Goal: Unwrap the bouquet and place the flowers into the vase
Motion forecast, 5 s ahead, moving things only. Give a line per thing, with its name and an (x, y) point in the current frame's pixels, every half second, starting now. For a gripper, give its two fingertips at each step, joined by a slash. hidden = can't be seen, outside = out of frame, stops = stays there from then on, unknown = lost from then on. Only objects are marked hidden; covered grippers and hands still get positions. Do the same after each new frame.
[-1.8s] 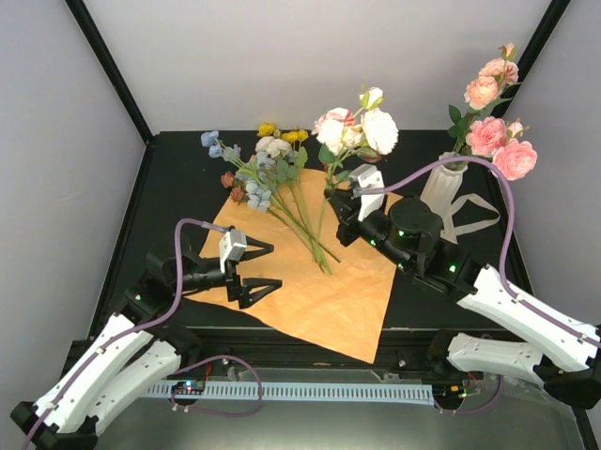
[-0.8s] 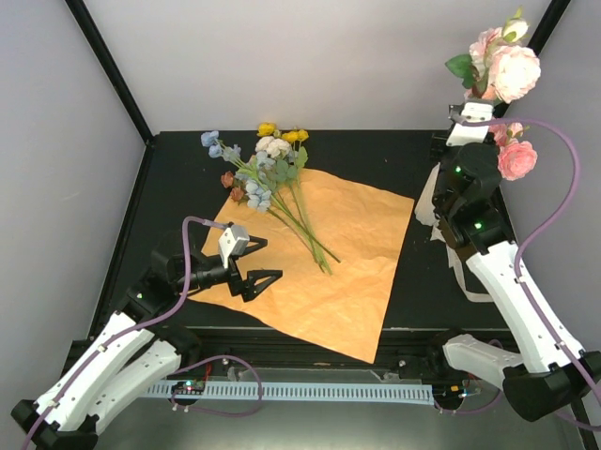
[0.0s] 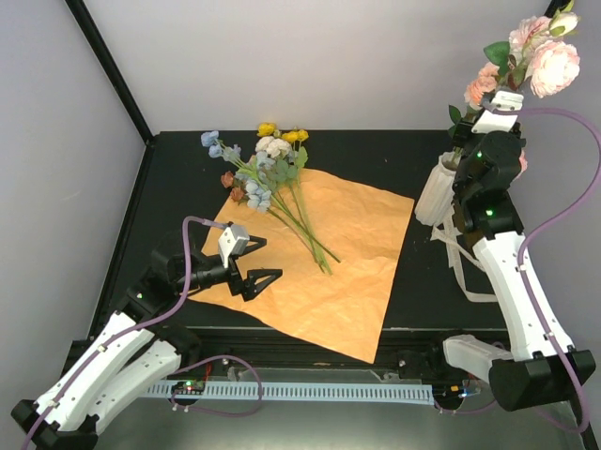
pale pink rose stem: (532, 67) (506, 81) (491, 91) (486, 95) (475, 102) (469, 110) (464, 117) (462, 124) stops
robot's left gripper: (266, 242)/(282, 272) (266, 242)/(282, 272) (266, 242)/(282, 272) (266, 242)/(282, 272) (266, 242)/(282, 272) (266, 242)/(282, 272) (266, 243)/(282, 272) (257, 235)/(280, 255) (268, 231)/(286, 235) (295, 237)/(304, 233) (314, 244)/(319, 240)
robot's right gripper: (495, 99)/(496, 100) (476, 115)/(480, 116) (465, 121)/(489, 126) (460, 126)/(492, 133) (447, 139)/(483, 145) (439, 147)/(482, 156) (425, 170)/(466, 177) (410, 192)/(448, 199) (383, 207)/(415, 210) (372, 219)/(397, 219) (371, 223)/(395, 223)

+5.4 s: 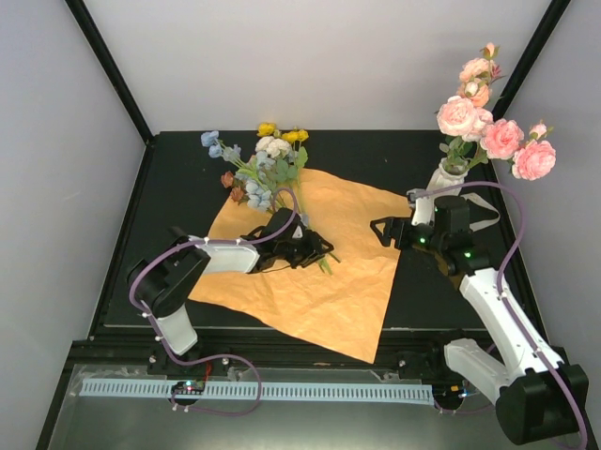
white rose stem: (285, 172) (285, 172) (285, 172) (285, 172) (286, 171) (287, 169) (294, 166) (312, 169) (315, 171) stops
yellow poppy stem: (293, 167) (293, 167) (293, 167) (293, 167) (293, 166) (294, 166) (294, 166) (300, 169) (308, 171) stops
blue flower stems: (254, 183) (254, 183) (254, 183) (255, 182) (258, 179) (259, 175) (257, 159) (256, 140) (267, 149) (257, 174) (252, 186)
robot's left gripper: (324, 254)/(332, 248) (325, 254)/(333, 247) (326, 256)/(333, 250) (332, 249)/(338, 243) (333, 248)/(335, 245) (330, 244)/(331, 243) (320, 236)/(321, 235) (307, 236)/(308, 236) (299, 260)/(300, 260) (294, 270)/(295, 269) (288, 258)/(303, 254)
robot's right gripper: (371, 224)/(395, 223) (372, 224)/(396, 223) (373, 226)/(397, 226) (373, 227)/(397, 227) (373, 227)/(397, 227) (374, 226)/(397, 226) (366, 228)/(388, 227) (360, 227)/(381, 227) (345, 231)/(362, 231) (320, 206)/(330, 206) (318, 220)/(324, 220)

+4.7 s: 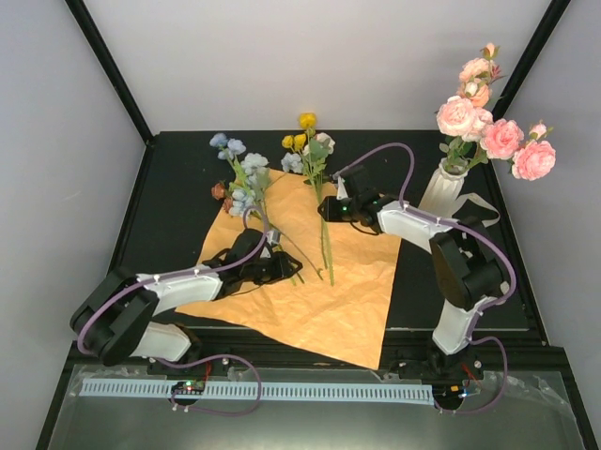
white rose stem: (318, 171) (318, 171) (318, 171) (318, 171) (317, 171) (308, 145) (292, 126) (274, 116) (264, 118) (274, 136) (293, 157)
yellow poppy stem: (310, 171) (310, 171) (310, 171) (310, 171) (310, 171) (292, 178) (284, 182) stops
robot's left gripper: (293, 268)/(301, 265) (276, 248)/(294, 243) (243, 212)/(271, 214) (230, 221)/(262, 230) (223, 219)/(257, 230) (223, 220)/(257, 229) (259, 223)/(277, 228) (290, 215)/(294, 217) (292, 219)/(292, 219) (287, 242)/(287, 242) (290, 261)/(291, 262)
robot's right gripper: (319, 210)/(326, 210) (314, 225)/(321, 225) (316, 226)/(323, 226) (318, 226)/(325, 226) (318, 226)/(320, 225) (320, 207)/(320, 207) (320, 216)/(320, 216) (301, 229)/(301, 229) (293, 240)/(297, 235) (298, 217)/(310, 205) (276, 214)/(278, 213)

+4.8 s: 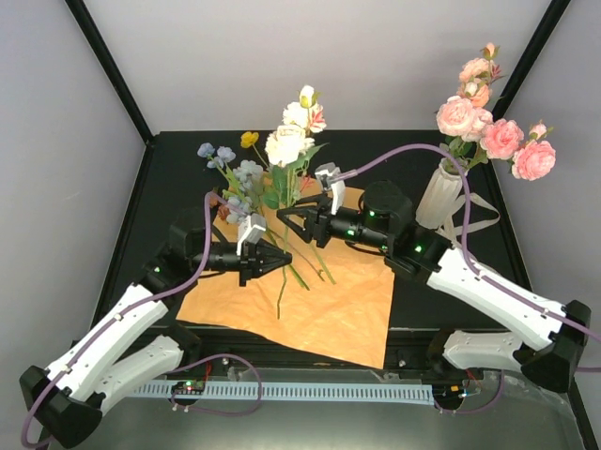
white rose stem: (291, 157) (298, 157) (390, 112) (497, 85) (532, 74) (541, 56) (522, 67) (504, 83) (495, 98) (488, 121) (486, 123)
robot's left gripper: (290, 258)/(290, 258) (284, 248)/(290, 269) (269, 233)/(287, 261) (266, 232)/(286, 260) (265, 232)/(285, 259) (263, 230)/(284, 257) (262, 229)/(284, 256) (261, 228)/(283, 255) (261, 227)/(283, 254) (254, 226)/(280, 249) (241, 223)/(272, 232)
robot's right gripper: (279, 213)/(287, 205) (282, 211)/(283, 210) (360, 152)/(362, 151) (472, 128)/(474, 128) (497, 115)/(499, 116) (508, 95)/(510, 96) (491, 111)/(493, 112) (474, 129)/(475, 129) (462, 143)/(464, 144) (446, 153)/(466, 160) (422, 170)/(456, 183)

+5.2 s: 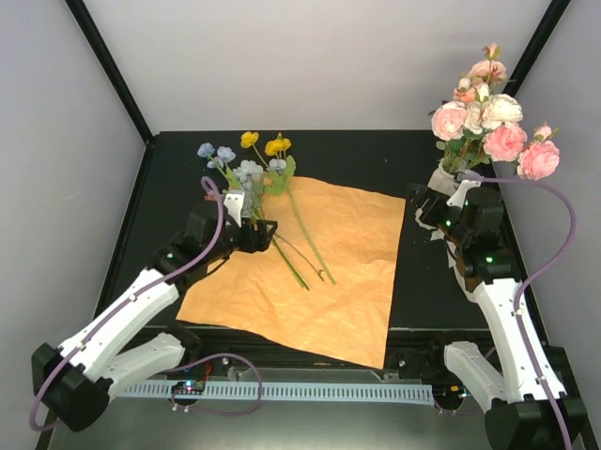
yellow poppy stem: (284, 182) (284, 182) (284, 182) (284, 182) (285, 182) (285, 182) (286, 181) (291, 173) (302, 146) (315, 138) (327, 149)
robot's left gripper: (250, 221)/(276, 224) (274, 225)/(292, 223) (290, 218)/(303, 215) (298, 221)/(306, 218) (305, 216)/(306, 215) (299, 209)/(309, 205) (296, 221)/(307, 216) (309, 212)/(310, 212) (311, 195)/(312, 195) (306, 205)/(307, 205) (309, 230)/(309, 231)
robot's right gripper: (408, 186)/(438, 197) (378, 210)/(404, 214) (359, 222)/(385, 222) (357, 223)/(382, 222) (356, 222)/(378, 220) (356, 223)/(377, 221) (356, 223)/(378, 221) (356, 221)/(377, 219) (356, 214)/(376, 212) (338, 206)/(351, 203) (316, 201)/(325, 199)

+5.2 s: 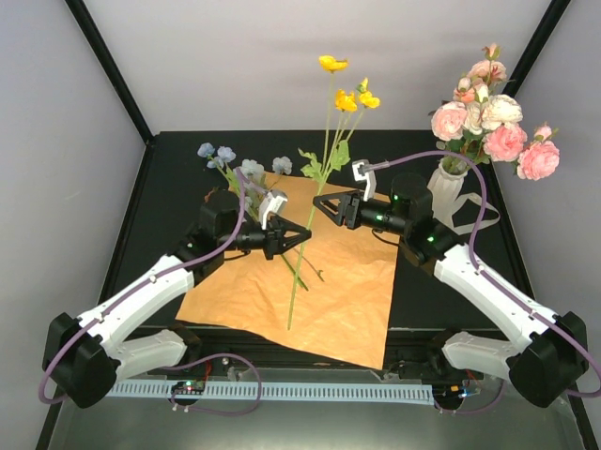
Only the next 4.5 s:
yellow poppy stem: (331, 155) (336, 157) (419, 99) (478, 72) (501, 63) (498, 67) (495, 71) (489, 78) (482, 90) (461, 109)
robot's left gripper: (309, 234)/(310, 234) (306, 237)/(311, 246) (273, 223)/(292, 247) (260, 228)/(284, 252) (256, 228)/(281, 253) (255, 229)/(280, 253) (256, 229)/(281, 254) (257, 230)/(281, 254) (256, 229)/(281, 253) (250, 229)/(279, 240)
robot's right gripper: (314, 200)/(322, 199) (317, 198)/(317, 198) (382, 154)/(383, 153) (455, 113)/(457, 113) (504, 89)/(506, 89) (492, 94)/(494, 94) (487, 101)/(488, 101) (466, 130)/(467, 131) (455, 147)/(456, 147) (441, 155)/(454, 158)

